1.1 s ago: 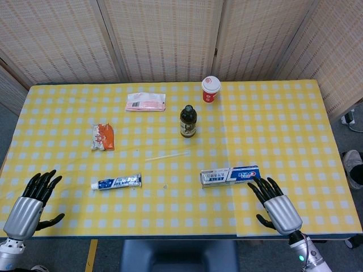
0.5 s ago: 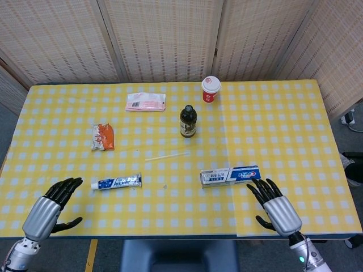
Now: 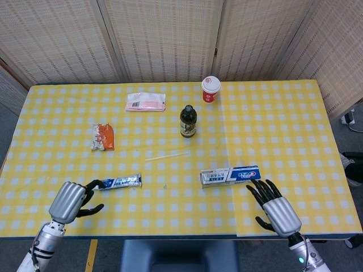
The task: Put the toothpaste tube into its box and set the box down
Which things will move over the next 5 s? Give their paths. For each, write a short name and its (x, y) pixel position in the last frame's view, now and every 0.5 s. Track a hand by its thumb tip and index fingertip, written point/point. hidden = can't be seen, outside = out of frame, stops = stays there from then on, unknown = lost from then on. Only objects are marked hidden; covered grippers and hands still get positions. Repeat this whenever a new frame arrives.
blue and white toothpaste tube: (117, 182) (117, 182) (117, 182) (117, 182) (117, 184) (124, 185) (129, 186) (126, 186) (122, 185) (121, 183) (120, 178)
blue and silver toothpaste box: (230, 176) (230, 176) (230, 176) (230, 176) (230, 176) (230, 176) (230, 176) (230, 176) (230, 176) (231, 176) (221, 176)
left robot hand: (103, 205)/(105, 186) (115, 190)/(119, 173) (125, 188)/(128, 172) (126, 188)/(129, 173) (127, 188)/(129, 177) (133, 187)/(133, 175) (131, 189)/(128, 174) (123, 191)/(118, 172) (119, 190)/(113, 171) (118, 189)/(112, 170) (117, 183)/(109, 163)
right robot hand: (256, 218)/(246, 185) (255, 217)/(246, 185) (256, 216)/(247, 184) (257, 215)/(248, 183) (256, 216)/(247, 184) (253, 213)/(243, 181) (241, 205)/(231, 175) (229, 197)/(218, 167) (225, 189)/(216, 164) (225, 184)/(220, 166) (218, 184)/(214, 167)

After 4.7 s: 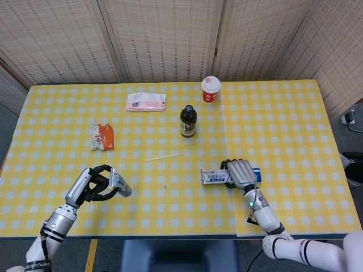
blue and white toothpaste tube: (120, 183) (120, 174) (124, 166) (132, 159) (137, 163) (143, 167) (146, 170) hidden hidden hidden hidden
blue and silver toothpaste box: (231, 176) (214, 176) (196, 175) (175, 182) (164, 182) (153, 182) (152, 180) (152, 180) (165, 180) (200, 178) (203, 178)
left robot hand: (118, 188)/(112, 170) (116, 180)/(107, 159) (120, 171)/(110, 148) (129, 164)/(119, 141) (133, 166)/(125, 143) (138, 169)/(132, 146) (142, 173)/(135, 150) (144, 179)/(134, 132) (121, 173)/(108, 124) (91, 178)/(85, 142) (88, 181)/(82, 144)
right robot hand: (226, 184)/(221, 168) (212, 184)/(209, 167) (193, 182)/(194, 164) (173, 190)/(175, 170) (162, 190)/(164, 169) (151, 189)/(153, 167) (150, 187)/(153, 163) (151, 188)/(156, 164) (162, 189)/(163, 167) (196, 186)/(192, 169) (201, 187)/(194, 159)

